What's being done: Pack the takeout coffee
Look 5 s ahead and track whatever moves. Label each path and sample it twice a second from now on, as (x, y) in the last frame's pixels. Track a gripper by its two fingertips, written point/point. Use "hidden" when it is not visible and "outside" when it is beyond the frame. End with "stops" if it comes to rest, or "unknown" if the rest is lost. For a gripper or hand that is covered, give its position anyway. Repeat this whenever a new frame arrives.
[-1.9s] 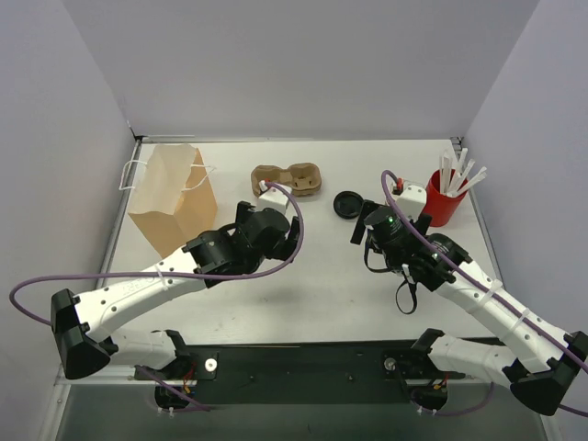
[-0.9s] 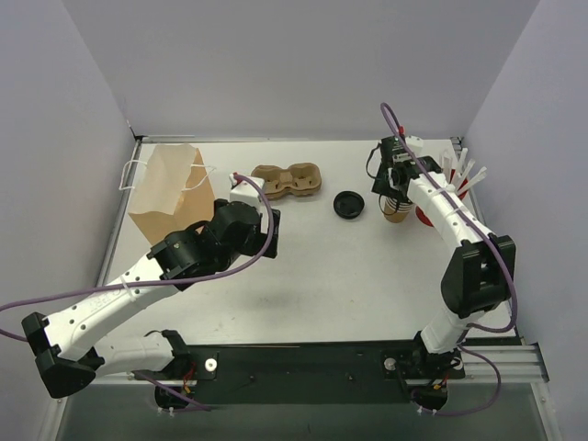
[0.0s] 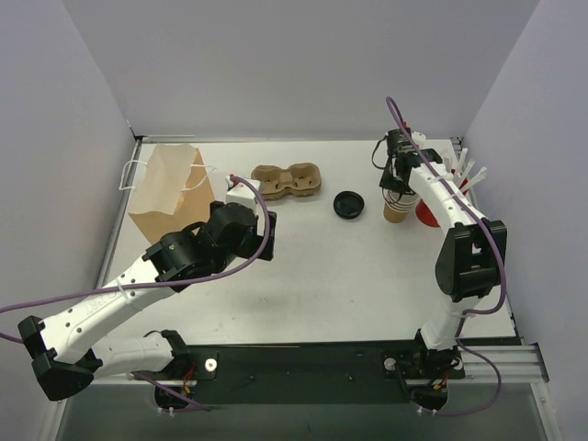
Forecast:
brown paper cup: (401, 197) (401, 197) (403, 197) (405, 198) (404, 198) (403, 195) (398, 191) (366, 212) (331, 239) (314, 252) (314, 252)
robot's left gripper: (238, 231)/(273, 239) (237, 231)/(272, 238) (237, 231)/(271, 237) (236, 230)/(270, 237) (234, 230)/(269, 236) (234, 230)/(269, 236) (234, 230)/(269, 236) (223, 225)/(258, 227) (205, 229)/(241, 226) (201, 233)/(237, 230) (204, 234)/(240, 232)
robot's right gripper: (390, 188)/(393, 189) (390, 189)/(392, 189) (394, 188)/(394, 188) (393, 189)/(393, 189) (392, 188)/(393, 188) (394, 186)/(394, 186) (394, 175)/(394, 175) (372, 179)/(372, 179) (305, 242)/(305, 242) (296, 247)/(299, 247) (295, 234)/(303, 233)

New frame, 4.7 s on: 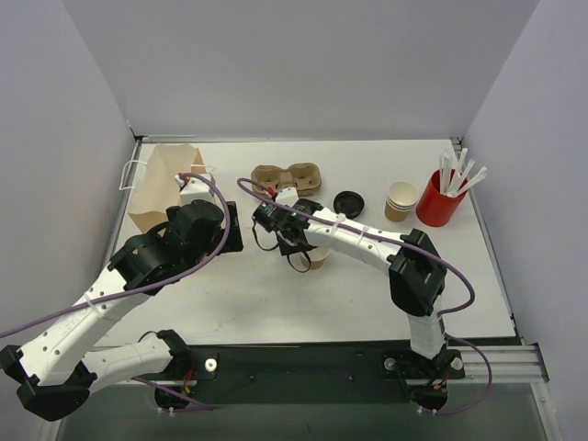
black cup lid: (348, 204) (348, 205) (348, 206) (348, 206) (348, 205) (348, 205) (348, 205) (350, 206) (352, 204) (351, 189) (330, 181)
robot's left gripper: (202, 234)/(238, 231) (209, 235)/(246, 234) (213, 235)/(249, 237) (213, 235)/(249, 237) (214, 234)/(250, 236) (215, 234)/(251, 237) (215, 234)/(251, 236) (215, 234)/(251, 236) (214, 234)/(250, 236) (219, 229)/(255, 231) (242, 209)/(274, 212)
robot's right gripper: (294, 249)/(300, 247) (324, 205)/(331, 205) (343, 206)/(348, 205) (335, 204)/(338, 203) (338, 205)/(340, 204) (337, 205)/(339, 205) (336, 205)/(338, 205) (336, 210)/(338, 210) (339, 206)/(339, 206) (341, 193)/(341, 193) (322, 164)/(322, 164)

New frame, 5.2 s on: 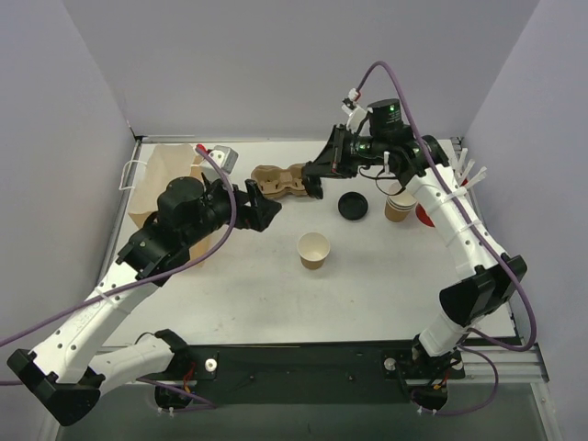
black cup lid: (312, 183) (294, 182) (285, 174) (283, 169) (280, 169) (281, 166) (280, 162) (276, 161) (273, 162) (270, 162) (276, 172)
robot's left gripper: (251, 196)/(280, 204) (247, 178)/(267, 192) (255, 175)/(272, 189) (261, 161)/(276, 176) (263, 156)/(278, 172) (265, 157)/(279, 173) (261, 155)/(274, 170) (263, 152)/(274, 169) (263, 150)/(273, 168) stops
robot's right gripper: (308, 172)/(308, 172) (291, 171)/(291, 171) (289, 160)/(289, 160) (288, 155)/(288, 155) (286, 156)/(286, 156) (283, 155)/(283, 155) (283, 149)/(283, 149) (281, 149)/(281, 149) (277, 148)/(277, 148) (272, 154)/(272, 154) (271, 154)/(271, 155)

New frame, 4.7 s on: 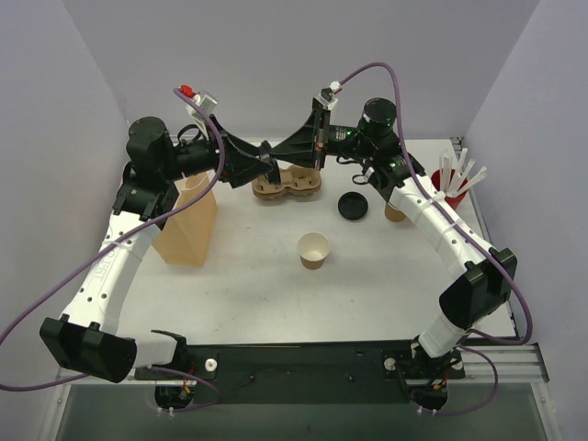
black cup lid: (269, 164) (281, 179) (293, 195) (303, 212) (308, 230) (312, 241) stops
robot's left gripper: (260, 150)/(272, 164) (259, 153)/(272, 165) (272, 179)/(288, 190) (294, 201)/(318, 211) (300, 222)/(324, 235) (303, 226)/(326, 240) (304, 227)/(327, 243) stops
robot's right gripper: (272, 155)/(272, 155) (272, 156)/(273, 161) (329, 158)/(333, 163) (349, 190)/(356, 194) (356, 203)/(363, 206) (359, 208)/(366, 211) (361, 208)/(369, 212) (364, 209)/(371, 213) (367, 211)/(375, 214) stops

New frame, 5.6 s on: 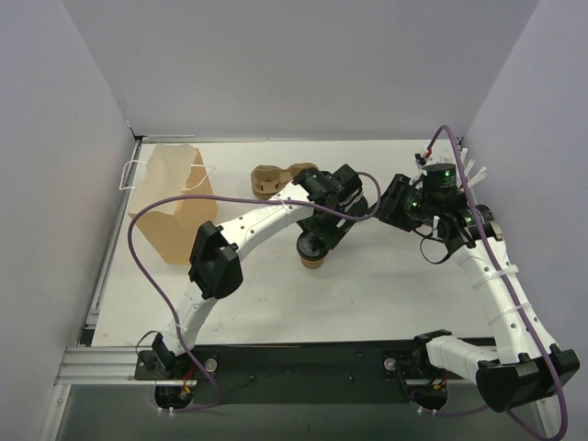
robot's left gripper: (305, 230)/(328, 248) (306, 230)/(329, 249) (306, 230)/(330, 249) (306, 224)/(330, 242) (292, 229)/(306, 235) (299, 233)/(309, 236) (297, 237)/(306, 240) stops
robot's right gripper: (369, 212)/(377, 215) (369, 212)/(377, 216) (369, 212)/(377, 216) (369, 213)/(376, 216) (340, 229)/(348, 230) (326, 241)/(331, 242) (324, 244)/(329, 244) stops

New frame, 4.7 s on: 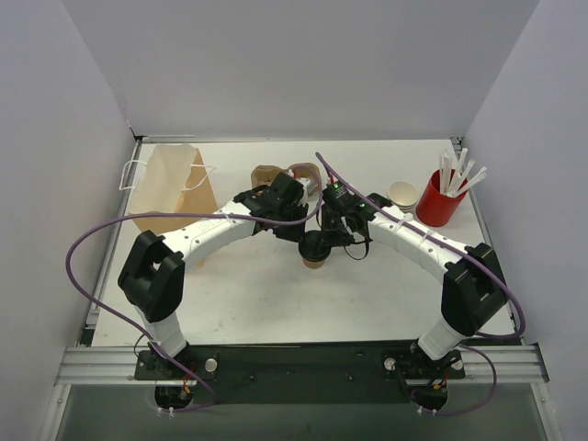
robot's left gripper: (300, 241)/(304, 242) (299, 240)/(303, 241) (297, 238)/(303, 239) (286, 223)/(297, 225) (257, 197)/(275, 196) (251, 184)/(271, 183) stops
robot's right gripper: (323, 245)/(327, 245) (323, 244)/(327, 244) (322, 243)/(327, 243) (316, 236)/(329, 236) (303, 239)/(328, 236) (297, 239)/(324, 233) stops

